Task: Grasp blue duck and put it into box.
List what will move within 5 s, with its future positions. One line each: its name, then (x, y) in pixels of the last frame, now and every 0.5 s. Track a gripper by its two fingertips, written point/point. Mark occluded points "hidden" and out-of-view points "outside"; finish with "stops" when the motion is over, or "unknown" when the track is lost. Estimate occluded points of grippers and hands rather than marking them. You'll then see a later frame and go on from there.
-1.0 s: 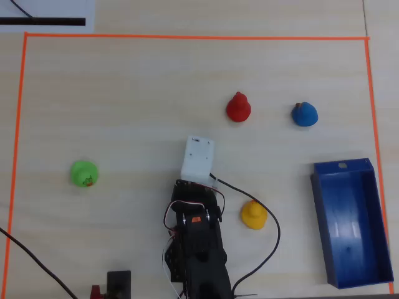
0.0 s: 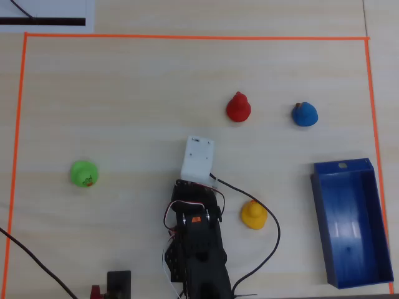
gripper: (190, 184)/(188, 184) (190, 184)/(188, 184) (190, 184)/(189, 184) (197, 179)/(197, 179) (284, 121)/(264, 102) (340, 108)/(320, 82) (332, 114)/(314, 89) (329, 115)/(312, 90) (323, 118)/(307, 95) (317, 119)/(314, 115) (322, 120)/(320, 116)

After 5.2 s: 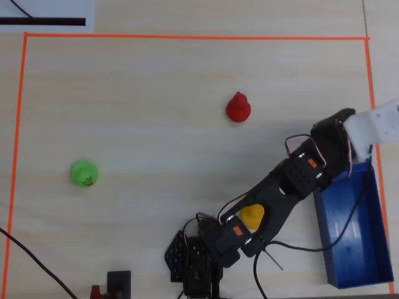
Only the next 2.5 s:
gripper: (356, 120)/(354, 116) (375, 210)/(374, 206) (361, 231)/(359, 225) (374, 204)/(371, 192) (264, 121)/(264, 121) (189, 165)/(189, 165)

